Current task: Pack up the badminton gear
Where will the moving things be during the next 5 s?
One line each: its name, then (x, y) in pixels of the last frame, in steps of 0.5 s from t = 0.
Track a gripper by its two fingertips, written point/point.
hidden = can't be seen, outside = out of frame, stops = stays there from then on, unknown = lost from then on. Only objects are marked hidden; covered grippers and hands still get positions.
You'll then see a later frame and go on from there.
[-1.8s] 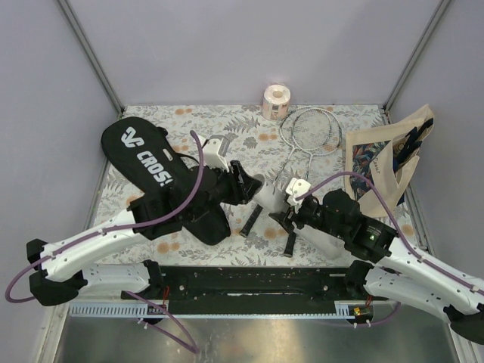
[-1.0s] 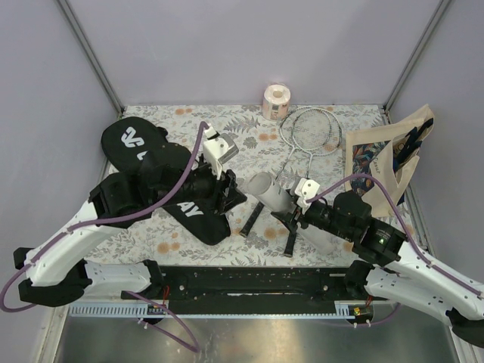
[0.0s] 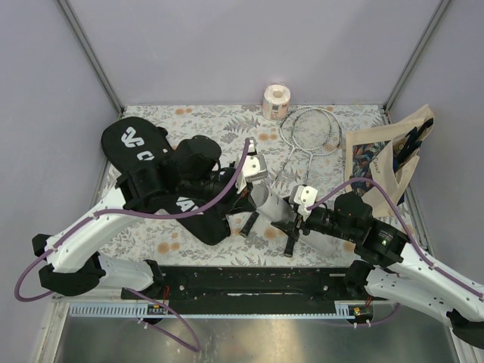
white shuttlecock tube: (293, 223) (294, 223) (294, 223) (295, 223) (296, 223) (295, 223) (295, 219) (299, 217) (304, 218) (306, 219) (307, 220)
clear plastic tube lid: (258, 196) (259, 195) (260, 196) (260, 197) (260, 197) (257, 204) (246, 238) (245, 248) stops
robot's left gripper: (256, 208)/(256, 208) (259, 199)/(259, 199) (264, 205)/(264, 205) (263, 208)/(263, 208) (259, 202)/(263, 211) (251, 185)/(258, 197) (211, 165)/(223, 170) (215, 218)/(224, 219) (229, 241)/(237, 242) (233, 245)/(239, 245) (238, 249)/(238, 249)
robot's right gripper: (271, 222)/(279, 201) (271, 222)/(279, 201) (271, 222)/(279, 201) (272, 224)/(280, 202) (272, 224)/(279, 202) (271, 223)/(279, 201) (273, 220)/(281, 199) (279, 217)/(290, 196) (285, 217)/(297, 197) (289, 219)/(301, 199) (290, 220)/(302, 200)

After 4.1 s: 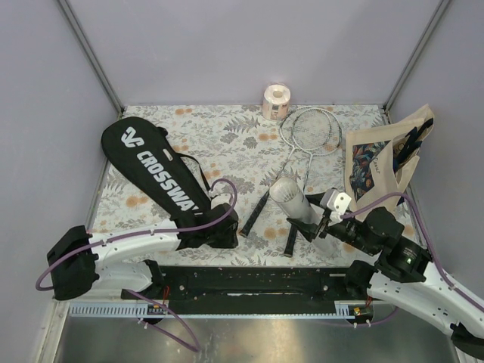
white shuttlecock tube: (305, 218) (306, 219) (308, 221) (305, 222) (298, 220) (296, 216) (295, 217) (293, 217) stops
clear plastic tube lid: (244, 249) (244, 249) (244, 249) (238, 202) (250, 187) (259, 199) (258, 201) (256, 203) (255, 203) stops
robot's left gripper: (229, 242)/(237, 242) (235, 246)/(239, 246) (235, 249)/(235, 249) (225, 197)/(225, 197) (241, 186)/(241, 186) (250, 198)/(250, 198) (250, 198)/(250, 198) (248, 198)/(248, 198) (247, 199)/(247, 199) (246, 201)/(246, 201) (243, 202)/(243, 202)
robot's right gripper: (286, 217)/(298, 197) (289, 220)/(301, 199) (290, 220)/(301, 200) (286, 222)/(296, 202) (279, 222)/(287, 201) (275, 221)/(284, 200) (274, 222)/(281, 200) (273, 223)/(280, 201) stops

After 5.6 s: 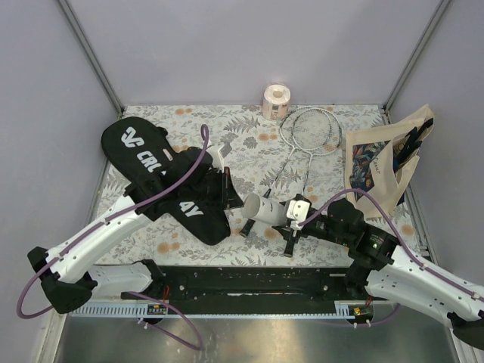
robot's left gripper: (243, 204)/(243, 204) (239, 206)/(244, 207) (237, 200)/(243, 201) (244, 196)/(247, 196) (248, 202)/(250, 203) (244, 200)/(247, 201) (248, 205)/(251, 206) (249, 205)/(254, 206) (232, 188)/(239, 191) (240, 189)/(246, 192) (243, 192)/(247, 194)

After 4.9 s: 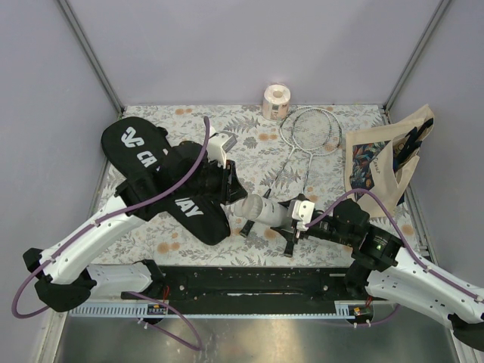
robot's left gripper: (243, 192)/(247, 193) (242, 194)/(249, 197) (246, 196)/(246, 196) (246, 197)/(246, 197) (242, 196)/(242, 196) (241, 195)/(241, 195) (240, 193)/(240, 193) (240, 195)/(240, 195) (243, 200)/(243, 200) (244, 204)/(246, 205) (241, 199)/(245, 201)

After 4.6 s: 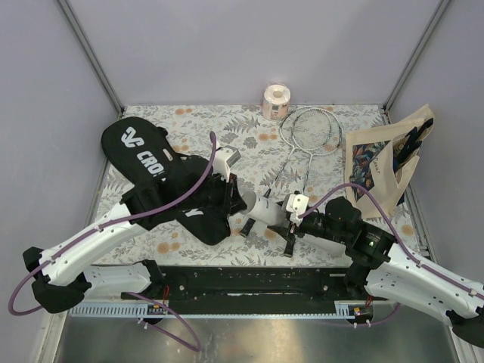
white shuttlecock tube: (292, 224) (292, 224) (295, 224) (301, 224) (304, 225) (304, 225) (298, 223) (292, 215) (291, 214) stops
clear plastic tube lid: (247, 202) (247, 202) (243, 220) (235, 248) (235, 248) (235, 244) (236, 203) (252, 196) (251, 199) stops
robot's left gripper: (244, 204)/(246, 205) (240, 199)/(245, 201) (221, 189)/(229, 191) (212, 228)/(221, 228) (222, 246)/(229, 245) (231, 248)/(231, 248) (223, 196)/(223, 196) (244, 195)/(244, 195) (243, 200)/(243, 200) (241, 196)/(241, 196) (240, 197)/(240, 197)
robot's right gripper: (267, 226)/(274, 205) (268, 226)/(274, 205) (269, 223)/(277, 203) (277, 221)/(287, 201) (280, 222)/(291, 202) (281, 221)/(292, 202) (278, 226)/(287, 205) (272, 219)/(280, 199) (269, 216)/(278, 195) stops

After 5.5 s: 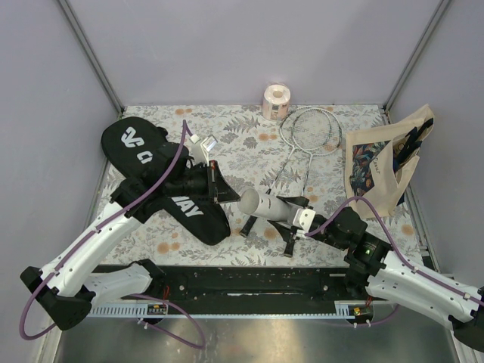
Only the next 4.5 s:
clear plastic tube lid: (247, 201) (246, 201) (245, 200) (244, 200) (241, 195) (241, 189) (242, 187) (243, 184) (243, 179) (244, 178)
robot's left gripper: (240, 197)/(240, 197) (239, 200)/(239, 200) (238, 200)/(241, 200) (235, 198)/(241, 198) (236, 194)/(242, 194) (237, 189)/(242, 188) (236, 186)/(243, 185) (234, 182)/(240, 180) (236, 176)/(242, 175) (240, 177)/(252, 176)
robot's right gripper: (267, 219)/(275, 198) (267, 219)/(275, 198) (267, 219)/(275, 198) (265, 218)/(272, 197) (262, 216)/(271, 196) (262, 212)/(271, 193) (262, 212)/(272, 193) (258, 209)/(268, 191) (257, 206)/(269, 189) (261, 208)/(271, 189)

